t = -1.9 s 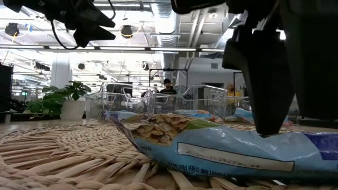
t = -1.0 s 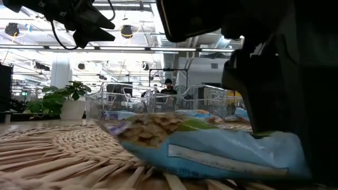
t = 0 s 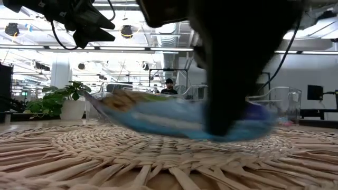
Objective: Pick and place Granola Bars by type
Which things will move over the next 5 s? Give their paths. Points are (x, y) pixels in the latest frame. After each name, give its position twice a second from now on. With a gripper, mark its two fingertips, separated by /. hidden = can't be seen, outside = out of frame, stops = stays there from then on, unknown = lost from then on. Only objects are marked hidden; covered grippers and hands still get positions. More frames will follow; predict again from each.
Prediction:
blue granola bar: (185, 117) (123, 60) hidden hidden hidden hidden hidden (127, 24) (120, 64) (117, 90) (120, 114)
robot's left gripper: (115, 39)/(115, 28) (114, 42)/(113, 32) (111, 34)/(110, 24) outside outside outside outside (123, 19)/(123, 19) (120, 65)/(120, 65) (116, 86)/(117, 86) (116, 83)/(122, 82)
robot's right gripper: (227, 123)/(223, 125) (142, 75)/(145, 76) (150, 30)/(152, 32) outside/(143, 3) outside outside outside (154, 19)/(157, 25) (175, 29)/(176, 36) (185, 30)/(184, 35) (195, 15)/(191, 21)

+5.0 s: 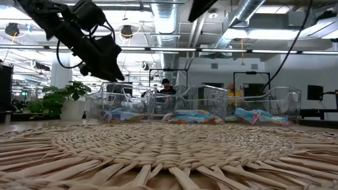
robot's left gripper: (116, 83)/(122, 82) (120, 66)/(126, 62) (119, 51)/(125, 45) (119, 50)/(126, 44) (120, 50)/(126, 43) (123, 49)/(128, 41) (121, 57)/(121, 49) (95, 77)/(87, 70) (83, 49)/(68, 41) stops
robot's right gripper: (195, 15)/(191, 21) outside/(227, 10) outside/(267, 10) (308, 2)/(288, 14) (299, 25)/(284, 33) (285, 44)/(275, 49) (281, 46)/(272, 53) stops

